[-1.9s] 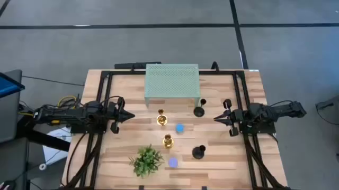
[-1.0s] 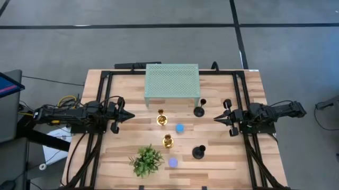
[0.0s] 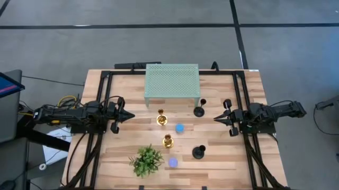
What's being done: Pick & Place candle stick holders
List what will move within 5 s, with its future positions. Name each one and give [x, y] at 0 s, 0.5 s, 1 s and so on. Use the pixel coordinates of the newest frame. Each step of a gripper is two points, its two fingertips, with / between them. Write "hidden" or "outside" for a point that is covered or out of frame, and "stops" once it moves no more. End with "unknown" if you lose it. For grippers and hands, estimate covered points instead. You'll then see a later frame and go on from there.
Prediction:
black candlestick holder: [200, 109] [200, 109] [200, 109] [200, 109] [200, 109] [200, 109] [200, 109] [197, 113] [193, 116] [194, 104] [194, 91]
robot's right gripper: [214, 120]/[214, 119] [214, 120]/[214, 119] [212, 113]/[212, 112] [207, 110]/[208, 109] [203, 109]/[205, 105] [201, 108]/[203, 104] [197, 107]/[199, 104] [196, 110]/[196, 109] [190, 112]/[190, 112] [192, 102]/[192, 102] [192, 80]/[192, 80]

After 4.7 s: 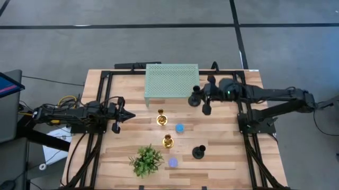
black candlestick holder: [195, 98] [193, 86] [190, 74] [189, 64] [191, 64] stops
robot's left gripper: [136, 116]/[136, 116] [137, 116]/[137, 116] [137, 116]/[137, 116] [137, 116]/[137, 116] [137, 116]/[137, 116] [137, 116]/[137, 116] [137, 116]/[137, 116] [137, 116]/[137, 116] [137, 116]/[137, 116] [139, 116]/[138, 116] [146, 116]/[146, 120]
robot's right gripper: [192, 93]/[192, 93] [190, 73]/[190, 73] [186, 59]/[186, 59] [187, 59]/[187, 59] [188, 61]/[188, 61] [189, 64]/[190, 61] [205, 75]/[206, 72] [204, 100]/[203, 97] [206, 108]/[205, 106] [206, 111]/[206, 109] [206, 111]/[206, 109]

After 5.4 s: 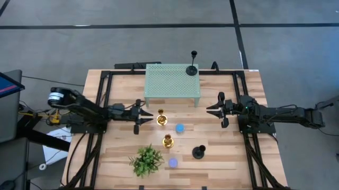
robot's left gripper: [154, 116]/[154, 119] [157, 118]/[157, 120] [158, 119]/[158, 119] [159, 118]/[159, 118] [157, 116]/[157, 116] [160, 120]/[161, 121] [160, 115]/[162, 118] [162, 114]/[163, 117] [162, 115]/[163, 116] [162, 116]/[162, 117] [162, 113]/[162, 113]

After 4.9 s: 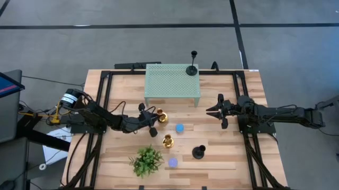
gold candlestick holder: [162, 116] [163, 107] [165, 88] [169, 73] [172, 67] stops
robot's left gripper: [162, 114]/[162, 115] [161, 107]/[161, 107] [167, 83]/[167, 83] [169, 67]/[169, 67] [172, 63]/[173, 63] [174, 64]/[174, 64] [172, 64]/[173, 66] [161, 74]/[162, 75] [148, 98]/[149, 99] [149, 105]/[149, 106] [151, 105]/[151, 105]

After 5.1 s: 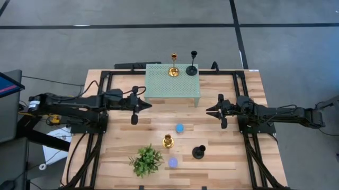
robot's left gripper: [152, 106]/[152, 106] [161, 110]/[161, 110] [165, 115]/[165, 116] [171, 118]/[171, 118] [166, 126]/[166, 127] [158, 132]/[158, 132] [160, 135]/[160, 135] [164, 137]/[164, 137] [166, 136]/[165, 139] [168, 136]/[166, 141] [170, 137]/[169, 142]

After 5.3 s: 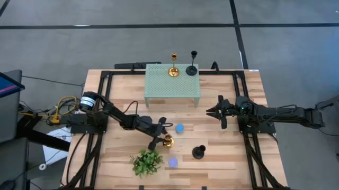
gold candlestick holder: [168, 141] [169, 137] [169, 134] [169, 123] [171, 99] [171, 83] [174, 81] [174, 81] [173, 83] stops
robot's left gripper: [172, 138]/[170, 142] [173, 135]/[172, 136] [173, 133]/[173, 134] [170, 123]/[170, 123] [173, 95]/[173, 95] [172, 78]/[172, 79] [177, 78]/[178, 78] [176, 76]/[177, 78] [175, 78]/[176, 80] [167, 83]/[168, 86] [167, 94]/[168, 96]

